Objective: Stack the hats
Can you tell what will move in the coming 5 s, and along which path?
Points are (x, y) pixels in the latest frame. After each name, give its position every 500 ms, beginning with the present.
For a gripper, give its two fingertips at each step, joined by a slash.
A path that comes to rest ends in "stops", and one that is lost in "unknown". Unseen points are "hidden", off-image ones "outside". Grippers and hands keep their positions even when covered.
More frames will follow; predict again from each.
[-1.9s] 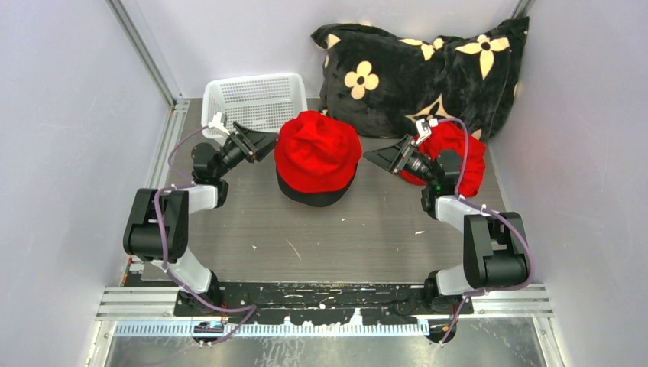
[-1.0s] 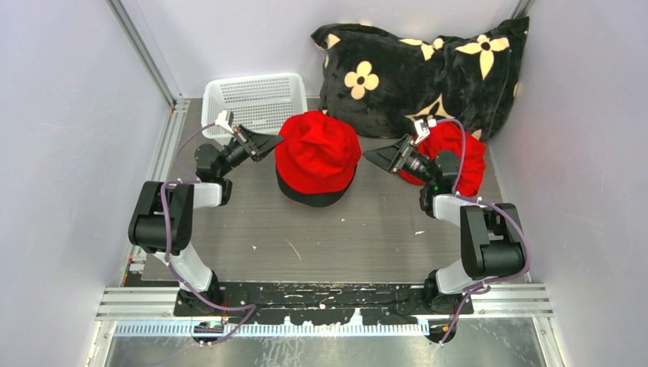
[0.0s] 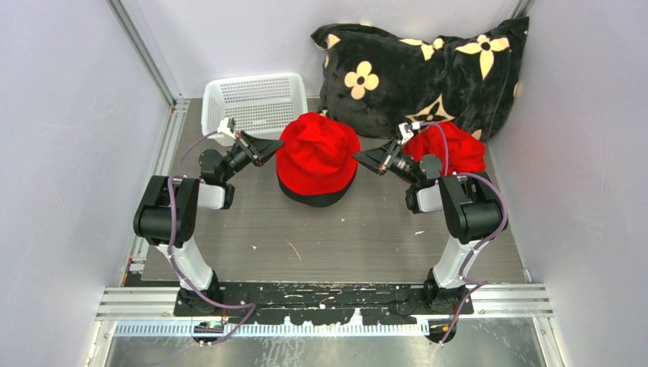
robot's left gripper: (283, 141)/(283, 141) (280, 150)/(280, 149) (279, 153)/(279, 153) (276, 149)/(276, 148) (288, 134)/(288, 133) (276, 140)/(277, 139) (261, 140)/(262, 138) (263, 164)/(267, 157) (263, 167)/(266, 159) (268, 169)/(270, 161) (278, 168)/(278, 162)
robot's right gripper: (353, 154)/(353, 154) (354, 160)/(354, 160) (354, 160)/(354, 160) (354, 162)/(354, 162) (352, 168)/(352, 172) (342, 178)/(343, 180) (348, 184)/(353, 184) (367, 160)/(375, 163) (363, 152)/(369, 156) (363, 140)/(369, 144) (363, 139)/(368, 142)

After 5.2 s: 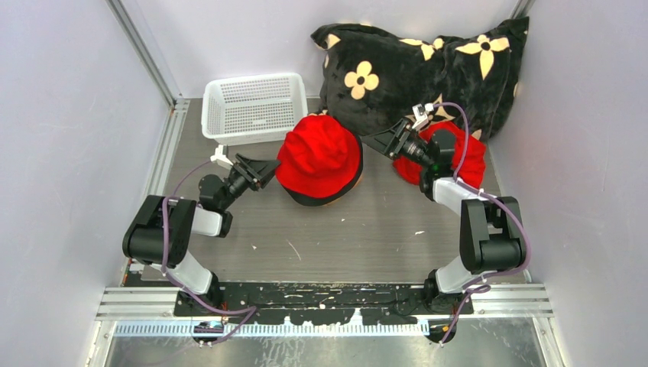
robot's left gripper: (279, 166)/(279, 161) (279, 162)/(279, 162) (280, 162)/(280, 162) (281, 162)/(281, 161) (281, 163)/(281, 162) (281, 162)/(281, 162) (281, 152)/(281, 151) (281, 144)/(281, 143) (279, 143)/(279, 142) (258, 149)/(258, 147) (247, 146)/(250, 132)
robot's right gripper: (362, 138)/(368, 142) (361, 140)/(366, 144) (352, 144)/(355, 148) (352, 145)/(353, 146) (352, 147)/(352, 147) (353, 148)/(353, 148) (355, 156)/(355, 156) (356, 159)/(356, 160) (355, 160)/(355, 160) (365, 161)/(369, 167) (400, 134)/(417, 145)

